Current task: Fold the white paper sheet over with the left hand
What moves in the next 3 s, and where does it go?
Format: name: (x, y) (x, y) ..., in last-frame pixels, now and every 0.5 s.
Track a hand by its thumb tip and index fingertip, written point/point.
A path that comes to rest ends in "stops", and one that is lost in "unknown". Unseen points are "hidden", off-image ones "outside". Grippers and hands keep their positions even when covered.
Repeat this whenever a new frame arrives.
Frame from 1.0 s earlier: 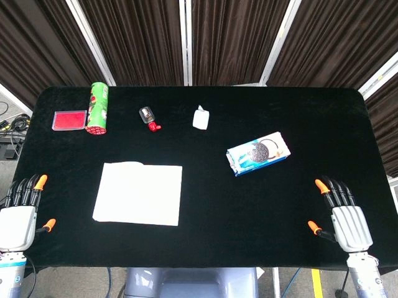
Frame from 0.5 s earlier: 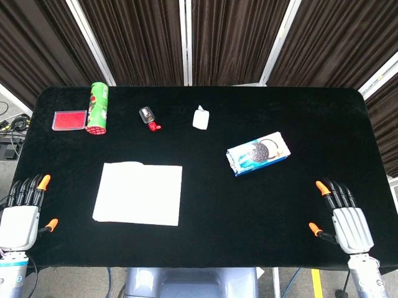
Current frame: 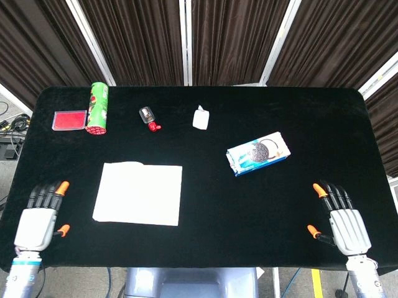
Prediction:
white folding paper sheet: (139, 194) (139, 194) (139, 193) (139, 192) (140, 189) (150, 189) (159, 194)
left robot hand: (68, 225)/(67, 182) (94, 225)/(101, 190) (105, 223)/(115, 190) (107, 218)/(117, 187) (110, 214)/(120, 186) (121, 206)/(134, 177) (128, 202)/(139, 175)

